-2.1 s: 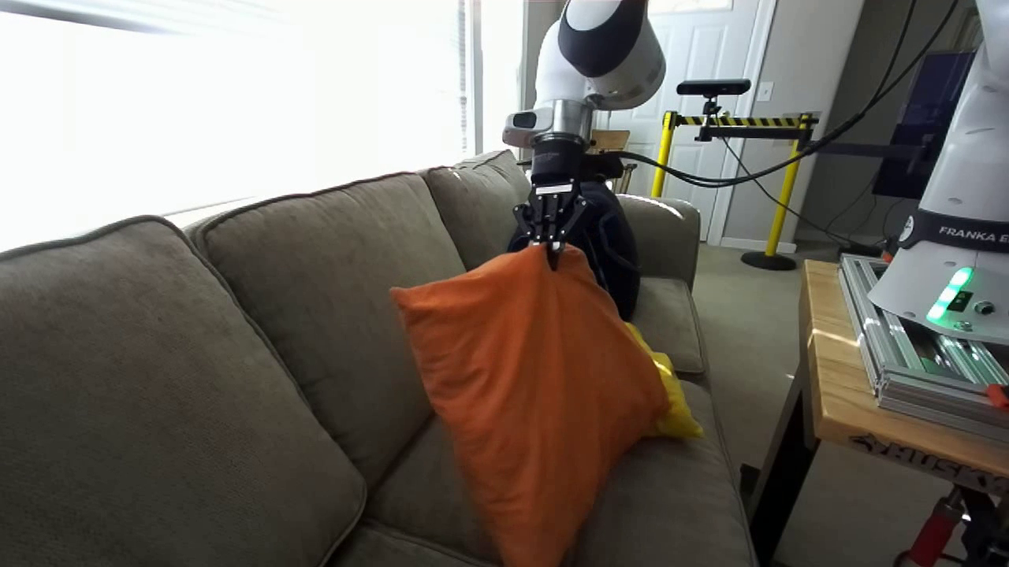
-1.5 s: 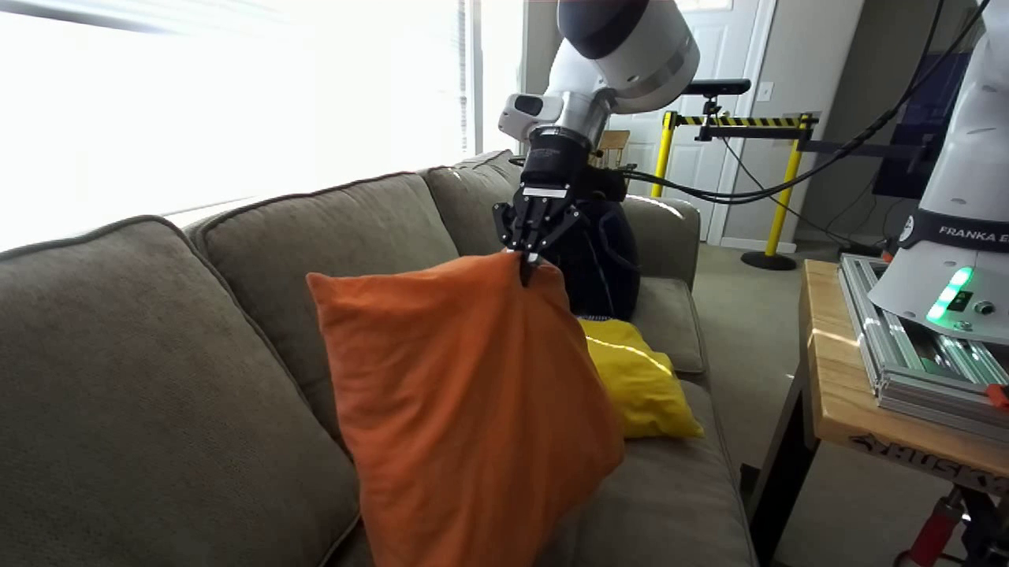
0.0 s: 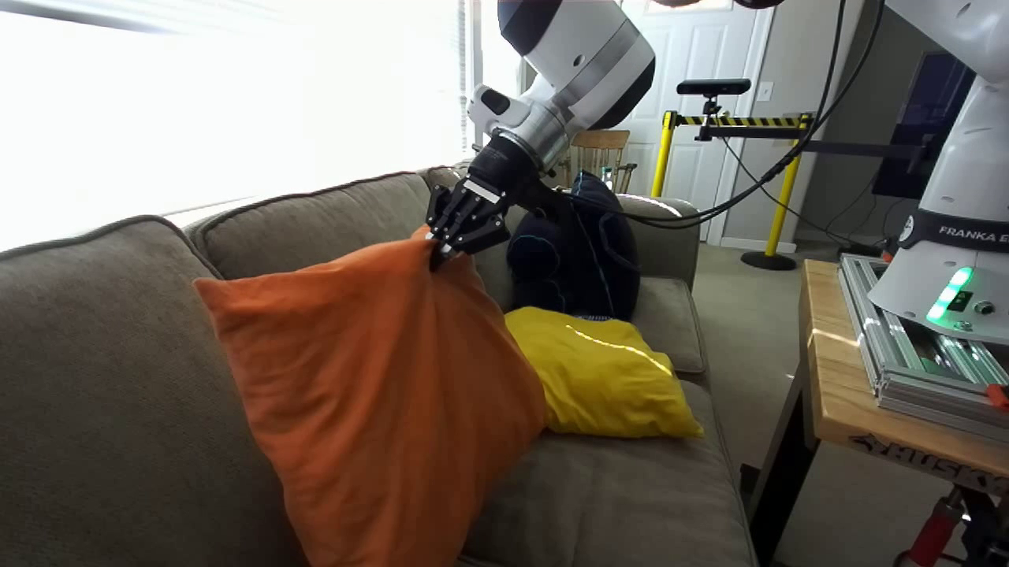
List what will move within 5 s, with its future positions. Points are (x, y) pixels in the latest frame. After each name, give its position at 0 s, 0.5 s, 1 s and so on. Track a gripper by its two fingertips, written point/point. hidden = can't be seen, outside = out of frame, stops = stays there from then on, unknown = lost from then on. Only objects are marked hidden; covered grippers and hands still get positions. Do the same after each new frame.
orange pillow: (380, 394) (375, 395) (386, 400) (376, 404) (345, 405) (314, 406) (315, 416) (324, 428) (418, 433) (573, 501) (564, 502)
gripper: (423, 264)/(427, 267) (423, 263)/(427, 267) (429, 273)/(433, 277) (414, 276)/(420, 280) (375, 275)/(381, 279) (359, 277)/(364, 281) (349, 277)/(353, 282) (349, 275)/(361, 291) (348, 248)/(375, 288) (350, 242)/(380, 286) (352, 238)/(385, 278)

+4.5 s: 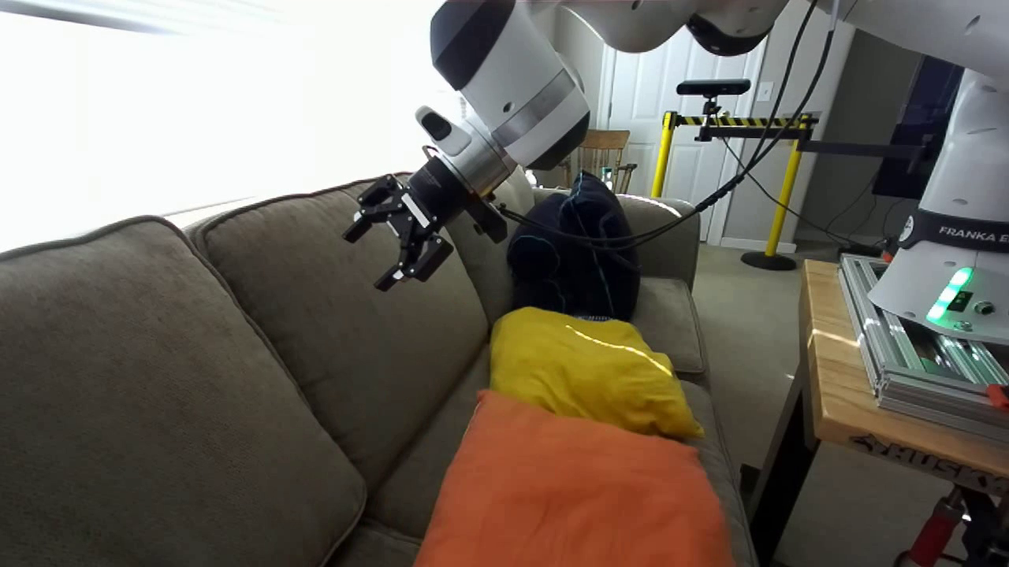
orange pillow: (574, 501) (565, 502) (564, 502) (564, 502) (564, 502) (564, 502) (564, 502) (564, 503) (564, 504) (562, 503) (546, 497)
gripper: (350, 241)/(379, 285) (352, 238)/(385, 278) (355, 239)/(387, 280) (385, 288)/(422, 324) (435, 341)/(484, 355) (435, 354)/(491, 354) (439, 391)/(494, 382) (452, 426)/(505, 415) (489, 436)/(535, 414) (477, 447)/(498, 440) (443, 456)/(446, 456)

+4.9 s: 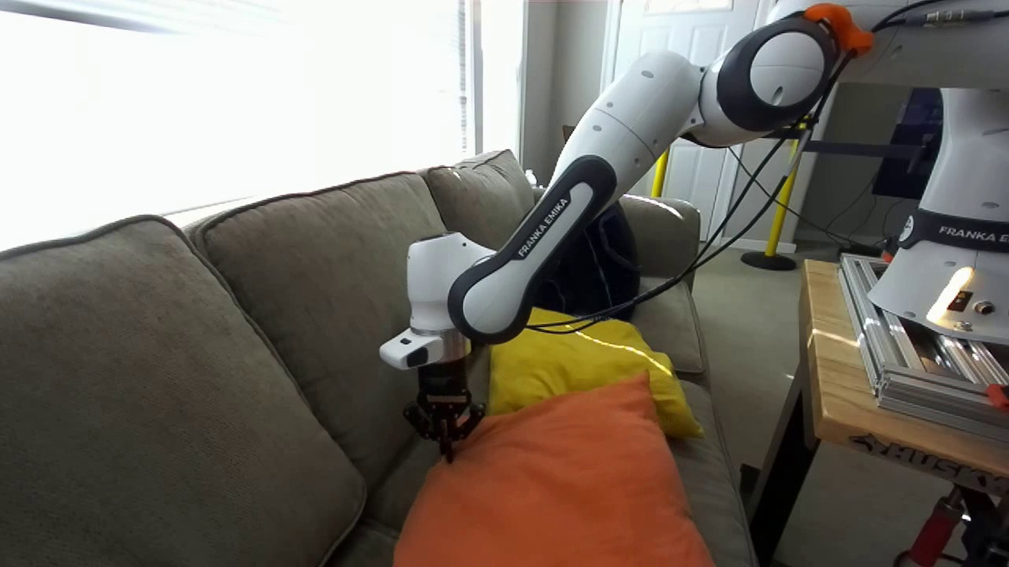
orange pillow: (553, 498) (498, 490) (435, 480) (408, 454) (378, 438) (362, 410) (354, 398) (359, 409) (358, 412) (359, 415) (373, 418)
gripper: (449, 457)/(452, 457) (383, 435)/(385, 436) (327, 379)/(329, 380) (312, 317)/(313, 319) (318, 262)/(319, 265) (334, 200)/(334, 202) (361, 251)/(360, 253) (370, 282)/(370, 284) (367, 262)/(361, 286) (349, 216)/(339, 262) (323, 217)/(331, 267)

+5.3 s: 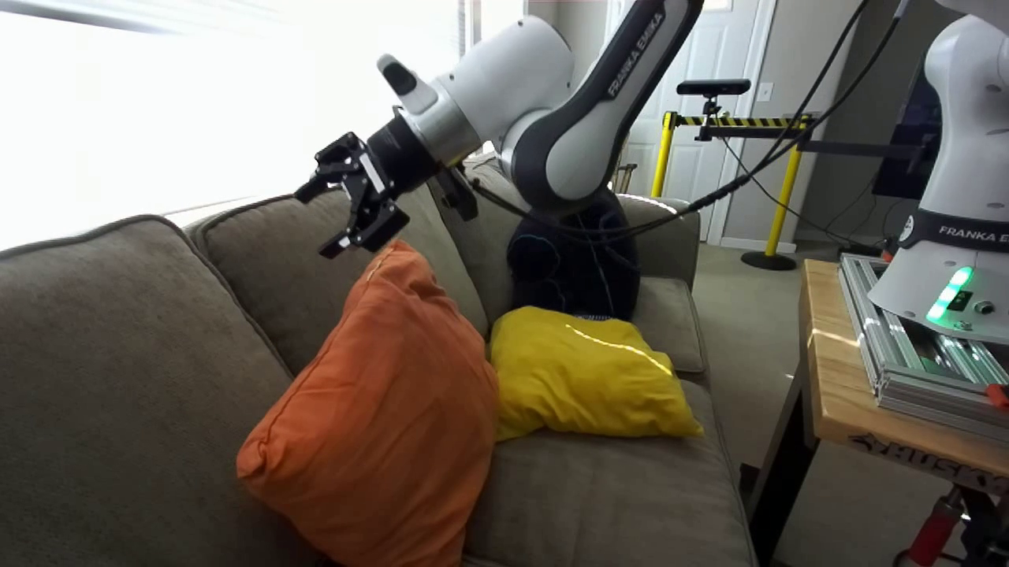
gripper: (299, 198)/(323, 250) (320, 137)/(358, 180) (403, 138)/(444, 170) (477, 141)/(514, 168) (500, 157)/(530, 185) (501, 158)/(531, 186) (547, 200)/(569, 224) (577, 262)/(598, 285) (575, 270)/(599, 297) (582, 280)/(597, 313) (580, 302)/(589, 334)

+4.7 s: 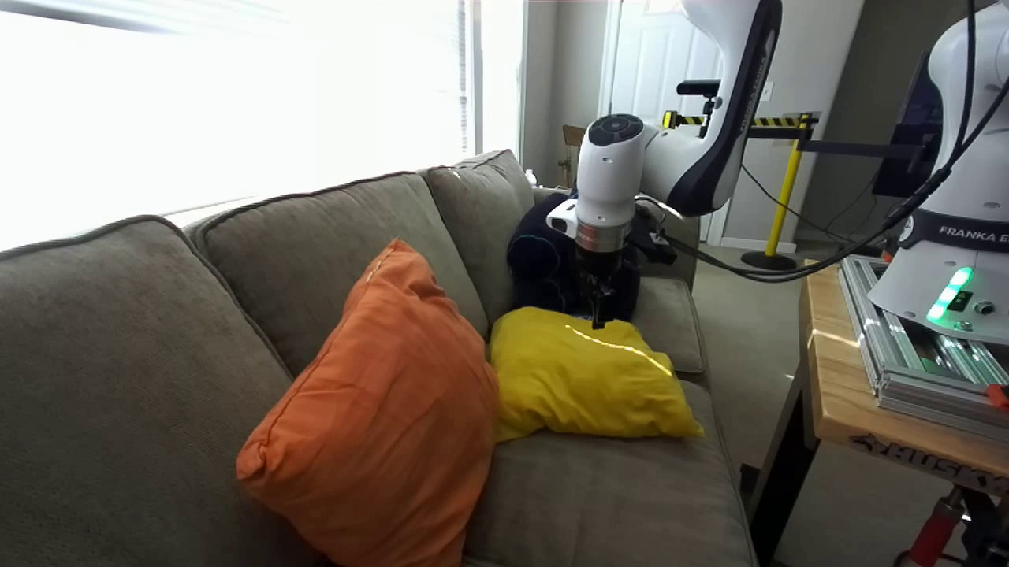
yellow pillow: (587, 375) (587, 375) (587, 375) (587, 376) (586, 376) (585, 375) (584, 374) (576, 369) (570, 352) (569, 327) (568, 303)
gripper: (585, 293)/(596, 326) (573, 302)/(581, 335) (578, 307)/(583, 340) (600, 323)/(604, 354) (601, 339)/(604, 367) (593, 350)/(595, 371) (593, 363)/(593, 369) (576, 343)/(576, 343) (548, 287)/(548, 287) (554, 254)/(554, 255) (557, 224)/(557, 224)

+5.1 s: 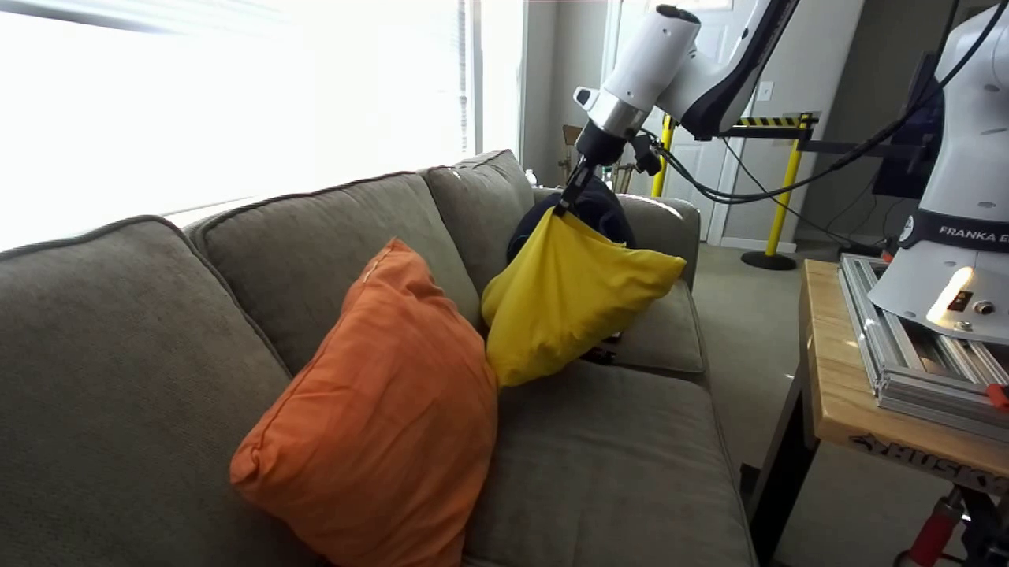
yellow pillow: (568, 296) (566, 267) (532, 185) (509, 163) (509, 166) (497, 158) (481, 173) (485, 187) (486, 203) (491, 202) (498, 186)
gripper: (557, 214)/(557, 215) (555, 178)/(555, 178) (533, 89)/(533, 89) (519, 65)/(518, 65) (517, 70)/(516, 71) (504, 57)/(504, 57) (489, 60)/(488, 61) (489, 75)/(489, 75) (494, 105)/(494, 106) (494, 105)/(494, 106) (500, 96)/(499, 97)

